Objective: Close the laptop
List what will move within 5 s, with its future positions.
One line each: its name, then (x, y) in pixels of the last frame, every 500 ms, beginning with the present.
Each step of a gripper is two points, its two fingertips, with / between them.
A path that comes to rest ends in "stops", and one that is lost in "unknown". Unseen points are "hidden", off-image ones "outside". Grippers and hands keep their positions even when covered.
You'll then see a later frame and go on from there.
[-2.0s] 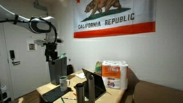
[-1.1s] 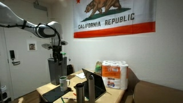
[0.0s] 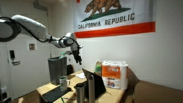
silver laptop: (91, 85) (91, 85) (91, 85) (91, 85) (91, 85) (91, 85) (91, 86) (91, 87) (90, 88) stops
gripper: (81, 65)/(77, 63) (86, 65)/(82, 64) (88, 66)/(84, 65) (89, 68)/(85, 67) (89, 70)/(85, 69) (88, 71)/(85, 70) (88, 72)/(84, 71) (85, 76)/(82, 74) (81, 81)/(78, 79) (76, 85)/(74, 82) (75, 87)/(73, 83)

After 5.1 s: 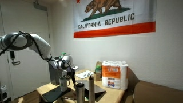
gripper: (75, 85)/(74, 82) (79, 75)/(78, 73) (80, 79)/(79, 76) (79, 84)/(78, 81) (78, 84)/(76, 81) (76, 87)/(75, 84) (74, 90)/(73, 87) (75, 89)/(74, 85) (75, 88)/(74, 85) (75, 86)/(74, 83) (74, 84)/(73, 81)

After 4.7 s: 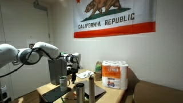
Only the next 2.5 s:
gripper: (73, 84)/(72, 82) (76, 87)/(75, 85) (78, 90)/(77, 87) (79, 87)/(79, 85) (76, 81)/(76, 79) (72, 72)/(72, 71)

